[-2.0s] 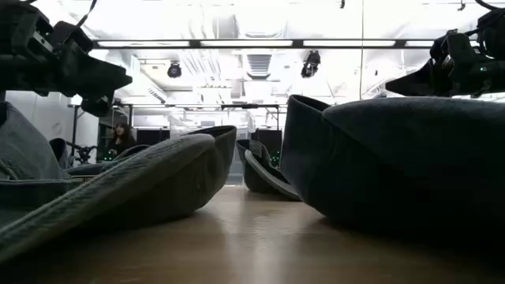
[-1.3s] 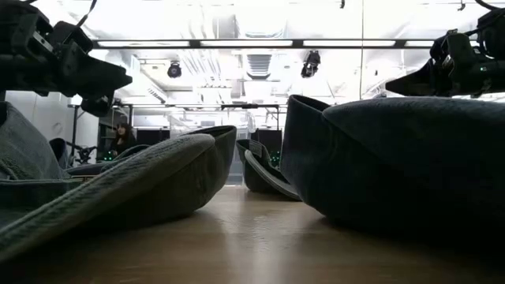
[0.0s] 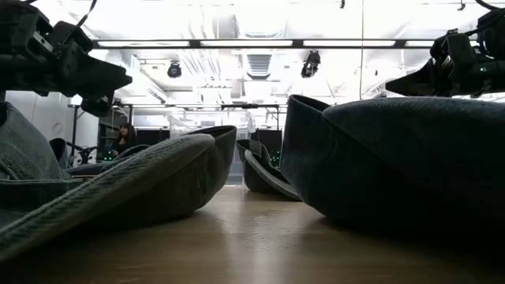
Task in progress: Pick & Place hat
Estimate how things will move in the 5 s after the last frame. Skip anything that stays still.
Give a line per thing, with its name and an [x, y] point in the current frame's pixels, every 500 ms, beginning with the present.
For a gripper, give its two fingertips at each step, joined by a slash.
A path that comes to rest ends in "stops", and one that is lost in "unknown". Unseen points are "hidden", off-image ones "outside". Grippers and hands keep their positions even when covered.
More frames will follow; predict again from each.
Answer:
robot's right gripper: [385, 86]/[385, 86] [385, 85]/[385, 85] [410, 42]/[410, 42] [455, 37]/[455, 37] outside [490, 49]/[490, 50] [452, 72]/[453, 73] [451, 75]/[452, 76] [458, 79]/[459, 80] [456, 76]/[465, 84] [458, 65]/[470, 75]

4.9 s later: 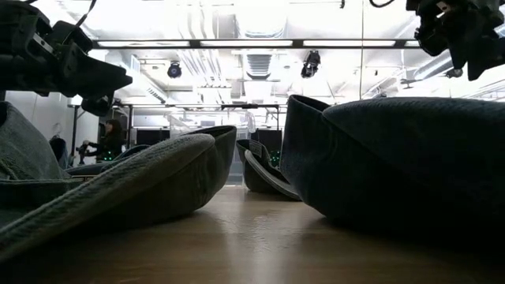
dark blue baseball cap: hidden hidden hidden hidden hidden hidden hidden [398, 36] [363, 13] [320, 10] [277, 20]
robot's left gripper: [130, 90]/[125, 84] [130, 90]/[125, 84] [130, 90]/[125, 84] [130, 90]/[125, 84] [130, 90]/[125, 84] [130, 90]/[125, 84] [130, 90]/[125, 84] [131, 82]/[127, 76] [136, 57]/[133, 49] [149, 14]/[146, 6] [201, 32]/[202, 26]
robot's right gripper: [459, 68]/[471, 77] [498, 67]/outside outside outside [498, 175]/outside [503, 179]/outside [498, 142]/[499, 143] [409, 13]/[409, 13] outside outside [285, 10]/[286, 10]

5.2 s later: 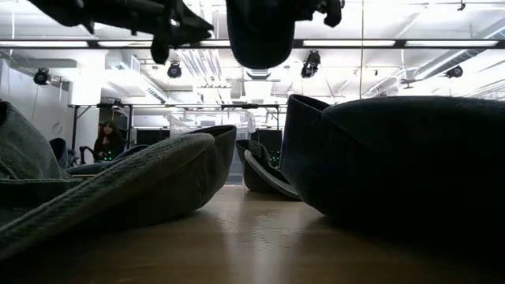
dark blue baseball cap: [261, 24] [252, 25] [250, 25] [247, 26] [248, 27] [248, 26] [249, 28] [249, 33] [250, 38] [237, 49] [222, 70]
robot's left gripper: [210, 34]/[212, 28] [216, 44]/[219, 38] [219, 43]/[222, 38] [216, 45]/[220, 40] [215, 47]/[219, 42] [215, 46]/[220, 39] [216, 42]/[223, 34] [223, 46]/[231, 38] [238, 47]/[238, 47] [218, 53]/[218, 53] [199, 75]/[199, 75]
robot's right gripper: [280, 21]/[280, 21] [270, 23]/[271, 23] [268, 22]/[268, 23] [266, 21]/[266, 22] [270, 23]/[270, 23] [269, 22]/[270, 22] [270, 26]/[270, 26] [266, 23]/[267, 23] [266, 25]/[267, 25] [273, 35]/[277, 37] [283, 34]/[291, 36]

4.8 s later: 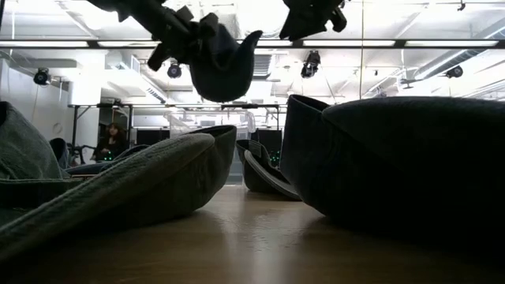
dark blue baseball cap: [223, 65] [221, 77] [222, 91] [222, 100] [221, 102] [213, 107] [211, 119] [213, 159] stops
robot's left gripper: [208, 64]/[208, 64] [202, 80]/[202, 80] [207, 93]/[208, 93] [205, 102]/[205, 102] [205, 103]/[205, 102] [201, 104]/[208, 101] [195, 106]/[205, 103] [185, 108]/[194, 106] [210, 58]/[216, 50] [144, 66]/[155, 62] [80, 93]/[92, 94]

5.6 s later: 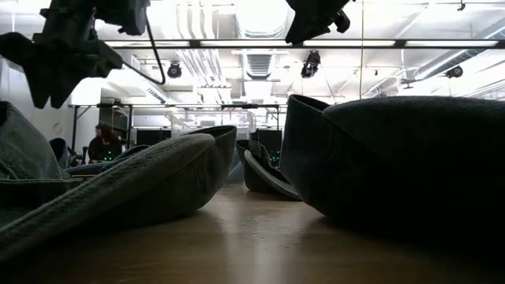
blue denim baseball cap: [99, 168] [99, 168] [99, 168] [99, 168] [99, 168] [99, 168] [99, 168] [98, 169] [92, 172] [88, 172] [84, 167]
robot's left gripper: [41, 102]/[56, 103] [23, 110]/[39, 112] [29, 110]/[45, 110] [24, 127]/[41, 126] [22, 129]/[38, 128] [24, 134]/[41, 134] [20, 144]/[37, 146] [34, 158]/[52, 160] [42, 160]/[60, 161] [43, 166]/[58, 167] [51, 168]/[52, 168]

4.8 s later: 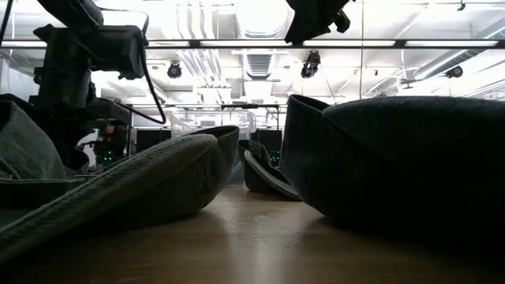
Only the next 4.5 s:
blue denim baseball cap: [85, 173] [82, 159] [78, 144] [75, 130] [105, 102] [126, 70] [189, 16] hidden hidden [219, 8]
robot's left gripper: [51, 168]/[53, 168] [55, 148]/[55, 148] [65, 114]/[65, 114] [66, 89]/[66, 89] [84, 62]/[85, 62] [96, 36]/[97, 36] outside outside outside outside

